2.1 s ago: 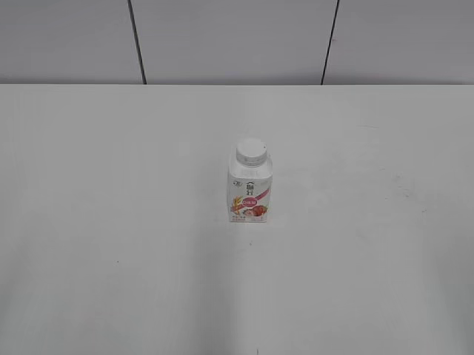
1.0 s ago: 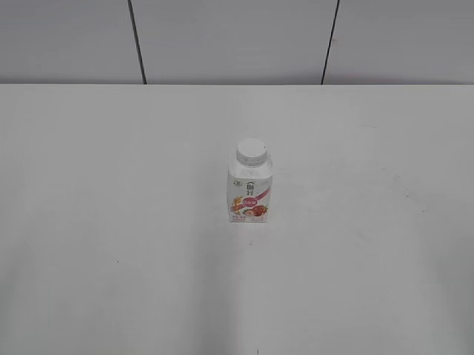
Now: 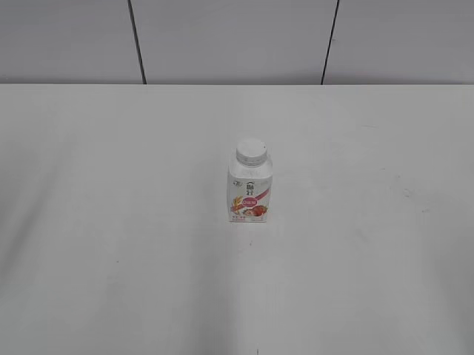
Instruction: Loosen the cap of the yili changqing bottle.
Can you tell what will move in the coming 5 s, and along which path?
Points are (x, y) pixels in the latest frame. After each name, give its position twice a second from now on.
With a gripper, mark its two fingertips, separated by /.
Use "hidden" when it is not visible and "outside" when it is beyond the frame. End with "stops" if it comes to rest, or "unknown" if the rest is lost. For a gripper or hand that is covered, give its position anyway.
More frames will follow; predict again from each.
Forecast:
robot's left gripper: outside outside/(37, 90) (98, 112)/(127, 131) (155, 142)/(166, 167) (182, 158)/(183, 187) (221, 186)/(219, 215) (244, 180)/(244, 208) (253, 186)/(253, 213) (258, 188)/(258, 214) (258, 187)/(259, 207) (258, 189)/(259, 208)

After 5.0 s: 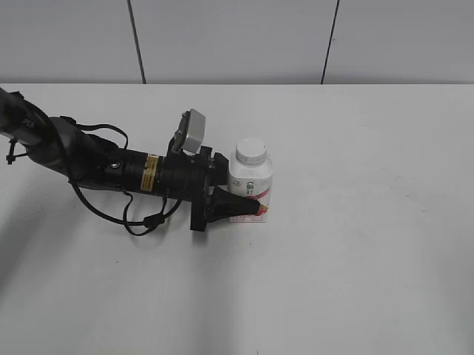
robot's right gripper: outside outside outside outside outside (365, 121)/(402, 126) (300, 110)/(337, 120) (247, 125)/(281, 133) (240, 129)/(278, 136) (232, 127)/(271, 135) (234, 147)/(272, 153)

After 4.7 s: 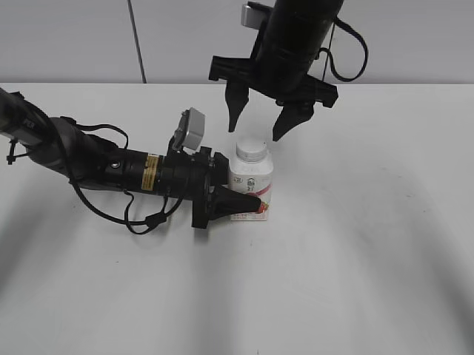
robot's right gripper: (233, 131)/(271, 139) (234, 147)/(272, 153) (231, 143)/(269, 150) (232, 146)/(265, 153) (234, 148)/(263, 153) (235, 150)/(263, 153) (239, 158)/(258, 148) (246, 163)/(252, 145) (253, 164)/(247, 144) (252, 164)/(247, 144) (248, 168)/(242, 142)

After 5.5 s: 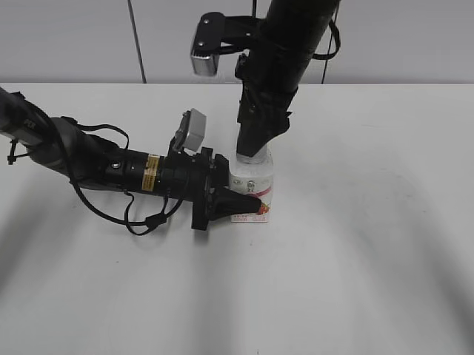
robot's right gripper: (245, 152)/(244, 125) (239, 127)/(270, 118) (234, 134)/(271, 138) (234, 150)/(270, 154) (237, 150)/(266, 154) (239, 155)/(263, 148) (247, 160)/(253, 142) (252, 161)/(248, 140) (251, 161)/(248, 141) (251, 161)/(248, 140) (249, 164)/(247, 136)

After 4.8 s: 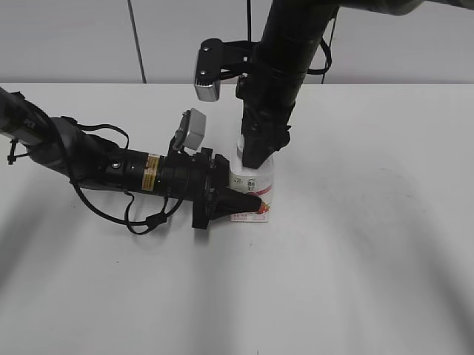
robot's right gripper: (250, 164)/(247, 138) (247, 157)/(249, 130) (240, 142)/(256, 120) (230, 121)/(268, 121) (239, 123)/(280, 128) (233, 133)/(273, 139) (233, 145)/(269, 150) (236, 145)/(265, 149) (237, 148)/(264, 147) (242, 153)/(260, 141) (247, 155)/(254, 137)

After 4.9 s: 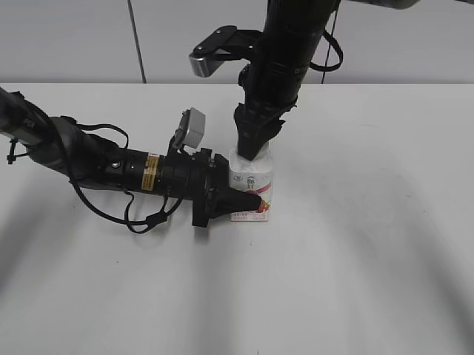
white bottle cap: (252, 142) (252, 143) (252, 137) (275, 126) (313, 115) (352, 114) (386, 169) (400, 192) (400, 198) stops
robot's right gripper: (247, 155)/(255, 138) (248, 156)/(253, 137) (250, 148)/(254, 130) (251, 140)/(258, 122) (271, 117)/(286, 102) (337, 120)/(358, 115) (372, 173)/(395, 172) (388, 192)/(413, 193) (387, 199)/(412, 200) (387, 190)/(419, 192) (384, 150)/(415, 153)

